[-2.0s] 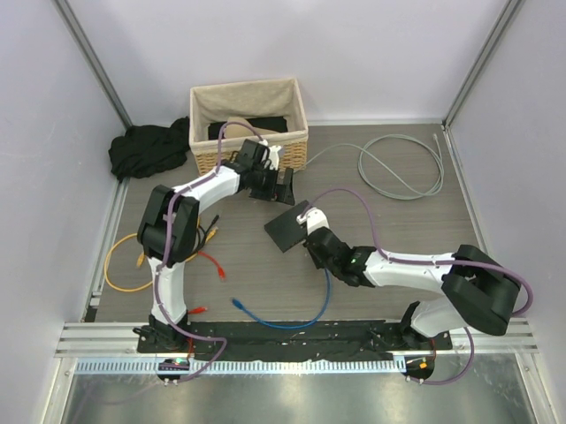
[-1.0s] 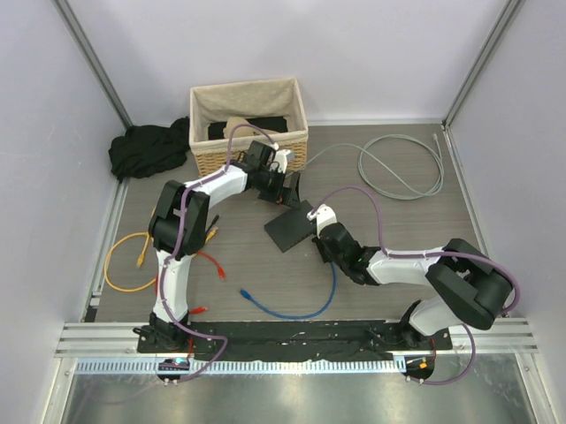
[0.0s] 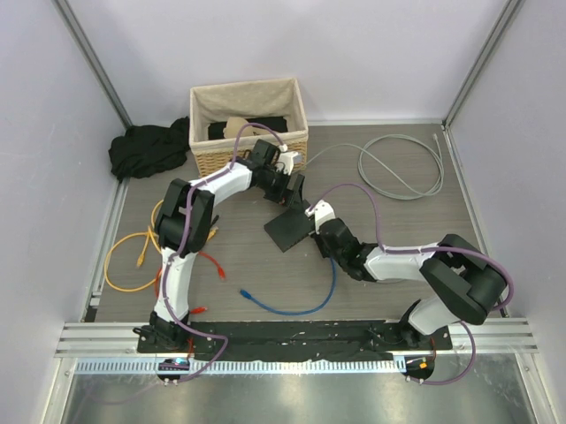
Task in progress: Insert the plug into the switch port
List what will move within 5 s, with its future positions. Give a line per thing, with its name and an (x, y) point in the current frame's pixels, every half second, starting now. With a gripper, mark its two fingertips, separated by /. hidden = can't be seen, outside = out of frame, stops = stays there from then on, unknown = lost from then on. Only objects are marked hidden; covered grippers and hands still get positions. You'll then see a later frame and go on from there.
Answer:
robot's left gripper: (287, 205)/(304, 211) (292, 211)/(305, 219) (292, 212)/(302, 221) (291, 213)/(299, 225) (289, 215)/(298, 228) (287, 214)/(300, 225) (282, 210)/(297, 221) (268, 205)/(288, 215) (279, 201)/(299, 210) (290, 205)/(307, 215) (300, 215)/(312, 225)
robot's right gripper: (320, 237)/(321, 237) (318, 236)/(319, 236) (317, 235)/(318, 234) (316, 233)/(316, 233) (317, 234)/(317, 234) (316, 239)/(323, 235) (315, 251)/(329, 244) (321, 252)/(333, 248) (331, 260)/(336, 258) (330, 255)/(331, 255) (327, 253)/(327, 253)

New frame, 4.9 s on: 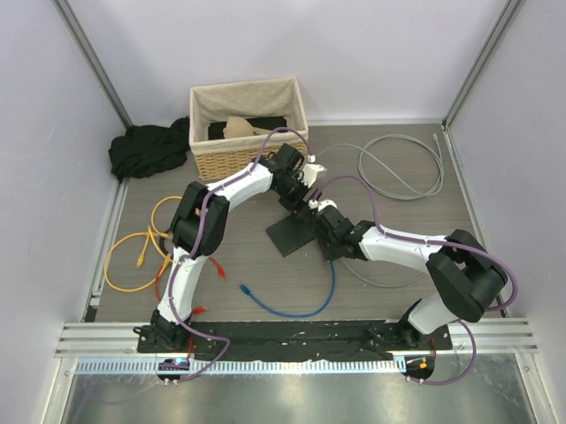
robot's left gripper: (300, 215)/(312, 225) (300, 215)/(311, 225) (300, 215)/(311, 225) (300, 212)/(314, 223) (305, 207)/(321, 222) (247, 172)/(276, 182) (193, 216)/(221, 211) (173, 233)/(194, 218) (162, 234)/(178, 221) (161, 234)/(169, 225) (165, 237)/(168, 234)
robot's right gripper: (327, 253)/(327, 253) (325, 251)/(326, 251) (323, 251)/(324, 251) (327, 246)/(328, 246) (327, 241)/(334, 239) (322, 231)/(348, 226) (326, 230)/(354, 226) (324, 238)/(350, 231) (326, 247)/(352, 240) stops

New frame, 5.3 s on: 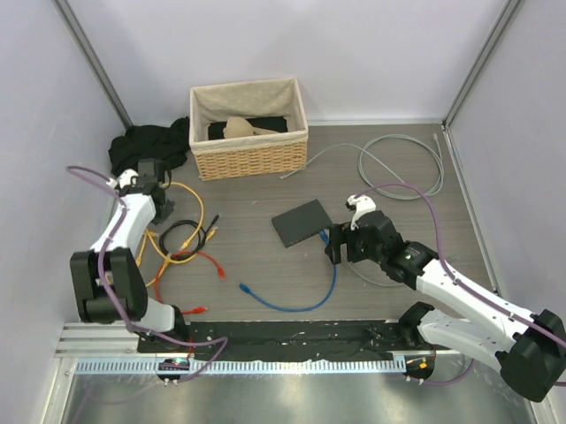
yellow ethernet cable: (180, 214) (200, 167) (286, 227) (308, 257) (306, 269) (302, 274) (302, 273) (302, 272) (302, 272) (297, 278) (304, 269)
robot's left gripper: (161, 219)/(163, 217) (183, 180)/(186, 178) (259, 220)/(262, 222) (284, 240)/(287, 243) (278, 255)/(281, 258) (275, 260)/(281, 267) (261, 241)/(279, 249) (243, 259)/(263, 258) (251, 255)/(270, 253) (262, 259)/(266, 258) (267, 225)/(267, 225)
robot's right gripper: (327, 250)/(352, 243) (327, 247)/(352, 239) (317, 225)/(342, 217) (304, 227)/(326, 219) (306, 238)/(329, 232) (309, 251)/(331, 245) (312, 255)/(334, 248) (302, 266)/(323, 256) (303, 269)/(324, 258) (303, 269)/(324, 259) (300, 250)/(322, 240)

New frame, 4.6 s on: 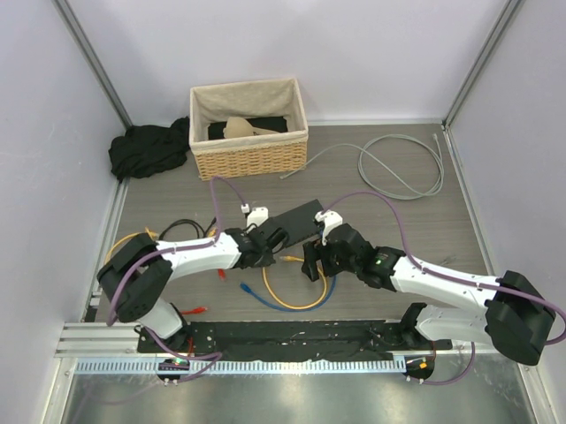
yellow ethernet cable: (294, 281) (308, 265) (323, 249) (337, 246) (350, 253) (349, 260) (345, 261) (342, 261) (329, 260) (293, 263) (300, 272)
robot's left gripper: (264, 259)/(265, 259) (272, 215)/(273, 215) (292, 205)/(292, 205) (302, 201)/(302, 201) (286, 201)/(298, 201) (290, 203)/(306, 198) (301, 215)/(314, 210) (307, 214)/(310, 212) (293, 212)/(294, 212) (277, 205)/(277, 204) (292, 212)/(292, 212)
robot's right gripper: (303, 269)/(324, 259) (299, 236)/(320, 227) (288, 226)/(306, 218) (294, 220)/(300, 217) (310, 224)/(310, 223) (314, 233)/(315, 233) (314, 233)/(315, 232) (314, 233)/(315, 233) (295, 239)/(314, 225) (291, 230)/(312, 213) (295, 239)/(308, 227)

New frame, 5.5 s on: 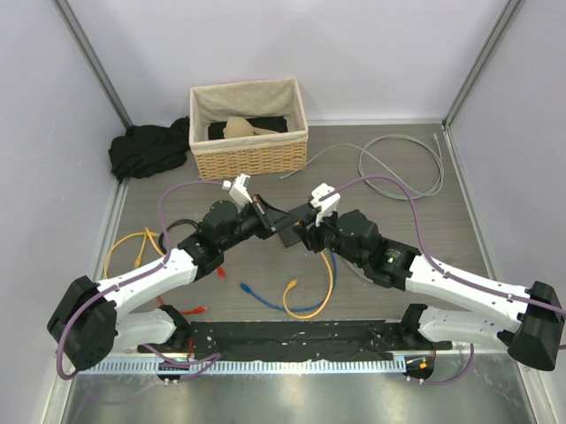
yellow ethernet cable: (311, 280) (311, 282) (311, 283) (311, 283) (313, 288) (314, 296) (312, 286) (311, 278) (310, 276) stops
robot's left gripper: (296, 217)/(297, 217) (296, 219)/(297, 219) (296, 218)/(296, 217) (297, 219)/(297, 219) (297, 222)/(299, 221) (272, 189)/(296, 188) (284, 195)/(307, 204) (292, 205)/(311, 214) (296, 207)/(312, 216) stops
robot's right gripper: (293, 228)/(300, 223) (295, 230)/(302, 224) (297, 234)/(305, 228) (296, 234)/(305, 227) (299, 231)/(302, 229) (316, 256)/(319, 254) (324, 251)/(327, 250) (320, 246)/(323, 245) (320, 242)/(323, 241) stops

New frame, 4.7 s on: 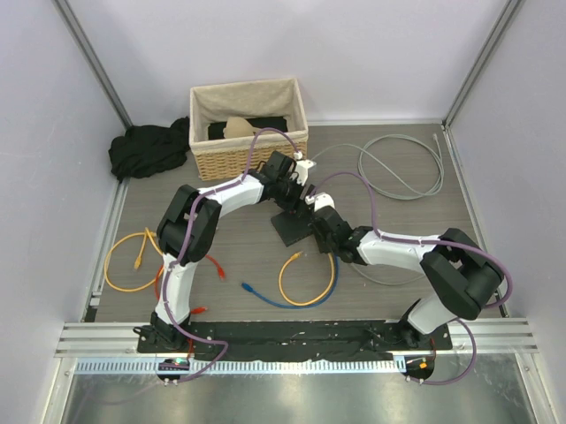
black network switch: (300, 222) (300, 222) (300, 222) (296, 225) (292, 231) (288, 234) stops
robot's left gripper: (297, 208)/(312, 217) (297, 209)/(311, 218) (297, 209)/(311, 218) (295, 215)/(305, 225) (288, 223)/(299, 234) (286, 225)/(297, 237) (283, 224)/(296, 236) (279, 223)/(294, 233) (279, 221)/(295, 230) (283, 218)/(300, 226) (290, 218)/(304, 227)
robot's right gripper: (322, 240)/(325, 239) (322, 240)/(324, 238) (321, 239)/(324, 238) (318, 243)/(321, 241) (315, 247)/(317, 245) (314, 248)/(316, 246) (312, 249)/(317, 246) (310, 250)/(321, 243) (316, 251)/(322, 248) stops

